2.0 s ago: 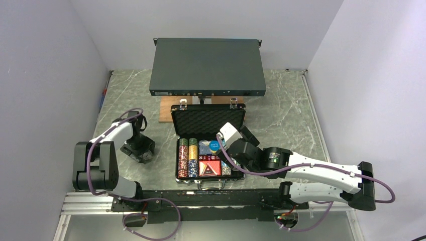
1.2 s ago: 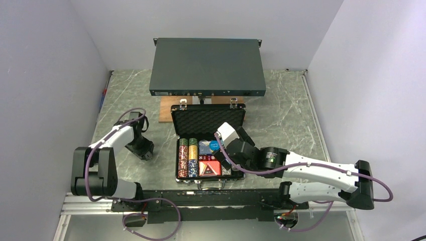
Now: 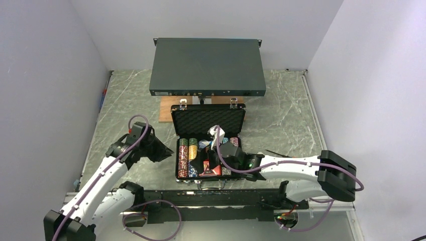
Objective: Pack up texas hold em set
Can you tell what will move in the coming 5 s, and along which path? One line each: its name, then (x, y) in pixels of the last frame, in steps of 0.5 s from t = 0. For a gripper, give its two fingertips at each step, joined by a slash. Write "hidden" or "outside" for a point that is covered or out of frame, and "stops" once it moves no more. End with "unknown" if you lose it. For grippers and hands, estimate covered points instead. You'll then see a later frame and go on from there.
robot's left gripper: (171, 154)/(172, 152) (138, 164)/(151, 149) (130, 180)/(138, 162) (129, 177)/(134, 160) (140, 189)/(141, 172) (129, 186)/(133, 167) (128, 186)/(130, 169) (129, 185)/(132, 167) (140, 166)/(145, 149) (136, 179)/(143, 162) (135, 180)/(140, 165)
robot's right gripper: (190, 162)/(205, 152) (194, 159)/(209, 148) (199, 161)/(213, 148) (206, 164)/(219, 150) stops

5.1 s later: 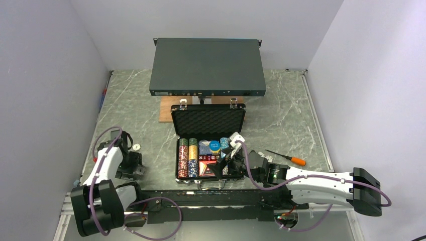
white poker chip: (140, 170) (140, 170) (140, 171) (146, 165) (158, 156) (175, 152) (188, 150) (193, 150) (220, 154) (240, 160) (238, 168)
robot's left gripper: (136, 179)/(140, 165) (138, 178)/(142, 168) (140, 175)/(142, 168) (143, 169)/(146, 163) (158, 160)/(161, 154) (177, 151)/(181, 145) (190, 153)/(193, 147) (194, 152)/(198, 147) (179, 153)/(192, 140) (150, 157)/(164, 143) (140, 160)/(155, 147)
robot's right gripper: (207, 164)/(221, 151) (207, 164)/(221, 150) (208, 162)/(222, 149) (209, 160)/(223, 148) (205, 161)/(219, 150) (192, 156)/(207, 146) (190, 149)/(199, 144) (193, 149)/(198, 147) (214, 154)/(214, 154) (240, 162)/(240, 162) (240, 166)/(240, 166)

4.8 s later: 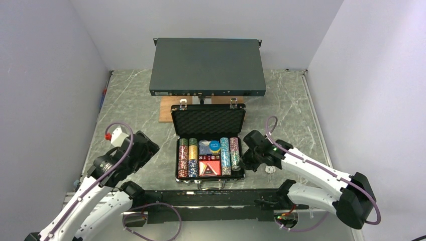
robot's left gripper: (143, 160)/(157, 146) (139, 160)/(154, 147) (138, 161)/(154, 148) (137, 162)/(153, 149) (132, 162)/(144, 146) (129, 160)/(139, 146) (131, 154)/(139, 143) (131, 154)/(138, 144) (135, 151)/(139, 144) (137, 155)/(140, 149) (147, 155)/(149, 151)
robot's right gripper: (239, 165)/(239, 165) (242, 168)/(243, 168) (239, 170)/(239, 170) (235, 166)/(240, 171) (235, 161)/(246, 166) (237, 152)/(250, 151) (238, 153)/(251, 152) (238, 152)/(251, 152) (238, 152)/(251, 152) (233, 153)/(249, 152) (219, 157)/(233, 154)

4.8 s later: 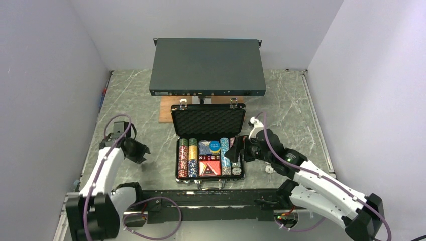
white poker chip: hidden hidden hidden hidden hidden hidden hidden (132, 172) (139, 158) stops
robot's left gripper: (145, 158)/(148, 153) (141, 166)/(149, 152) (126, 181)/(134, 163) (122, 186)/(127, 167) (125, 191)/(128, 172) (125, 189)/(128, 170) (126, 189)/(131, 172) (131, 169)/(140, 155) (143, 153)/(153, 139) (136, 162)/(147, 147) (135, 165)/(142, 153)
robot's right gripper: (225, 154)/(240, 152) (211, 163)/(225, 158) (214, 162)/(229, 156) (216, 162)/(231, 155) (216, 162)/(231, 156) (216, 158)/(231, 153) (218, 158)/(233, 152) (219, 156)/(234, 151) (220, 157)/(235, 152) stops

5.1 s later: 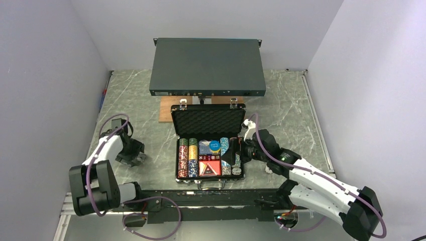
white poker chip: (140, 158) (140, 158) (141, 157) (144, 156) (165, 154) (174, 160) (170, 171) stops
robot's left gripper: (135, 165)/(142, 153) (136, 164)/(143, 154) (140, 160)/(144, 153) (140, 163)/(143, 157) (163, 156)/(166, 150) (196, 147)/(200, 143) (164, 172)/(174, 160) (156, 180)/(166, 169) (162, 179)/(173, 168) stops
robot's right gripper: (222, 157)/(236, 152) (220, 157)/(234, 152) (220, 156)/(234, 152) (219, 156)/(233, 152) (213, 155)/(226, 153) (205, 159)/(215, 156) (210, 158)/(221, 155) stops

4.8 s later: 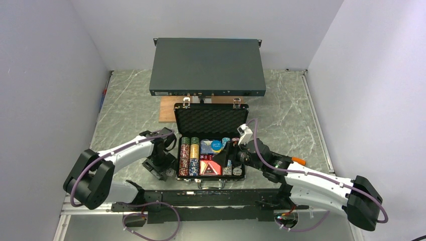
white poker chip: (170, 172) (171, 172) (171, 172) (170, 172) hidden (179, 152) (206, 149) (210, 149) (212, 150) (218, 153) (240, 159)
robot's left gripper: (164, 180)/(174, 170) (167, 177)/(174, 170) (165, 175)/(172, 168) (166, 173)/(172, 169) (160, 168)/(166, 163) (178, 155)/(183, 150) (205, 151)/(210, 146) (210, 152)/(215, 147) (209, 152)/(214, 147) (203, 156)/(211, 149) (172, 140)/(188, 134)
robot's right gripper: (212, 158)/(223, 156) (213, 159)/(224, 156) (212, 160)/(224, 158) (212, 160)/(224, 158) (212, 161)/(223, 159) (207, 162)/(218, 159) (208, 155)/(217, 153) (212, 149)/(218, 148) (211, 149)/(214, 149) (218, 154)/(218, 154) (243, 159)/(244, 160)

